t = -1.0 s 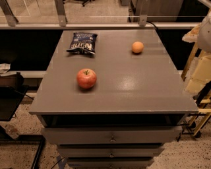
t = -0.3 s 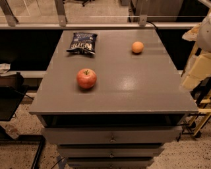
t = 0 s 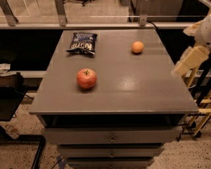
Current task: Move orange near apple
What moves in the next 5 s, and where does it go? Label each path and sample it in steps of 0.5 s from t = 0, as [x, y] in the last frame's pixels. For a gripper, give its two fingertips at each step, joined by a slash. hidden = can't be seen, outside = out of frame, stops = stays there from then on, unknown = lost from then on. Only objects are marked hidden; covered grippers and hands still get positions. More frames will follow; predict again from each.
orange: [137, 47] [137, 47] [137, 47] [137, 47] [137, 47] [137, 47] [136, 48] [134, 48] [132, 49] [132, 47] [129, 58]
robot gripper: [184, 31]/[173, 74] [174, 32]/[159, 65] [169, 33]/[155, 66] [157, 36]/[144, 66] [147, 37]/[134, 65] [143, 37]/[129, 62] [140, 39]/[127, 60] [135, 43]/[127, 57] [131, 47]/[127, 55] [132, 44]/[129, 55] [128, 54]/[127, 67]

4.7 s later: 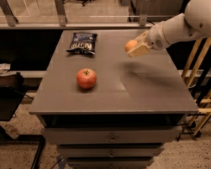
orange: [132, 47] [128, 64] [124, 73] [121, 77] [116, 78] [111, 79] [106, 81] stops
robot gripper: [132, 43]/[129, 55] [126, 59]/[126, 73] [122, 67]/[122, 82] [119, 71]/[119, 86] [115, 72]/[114, 87] [110, 73]/[109, 87] [104, 75]/[103, 89] [103, 76]/[102, 89] [103, 76]/[102, 89] [104, 72]/[102, 93] [108, 67]/[107, 98]

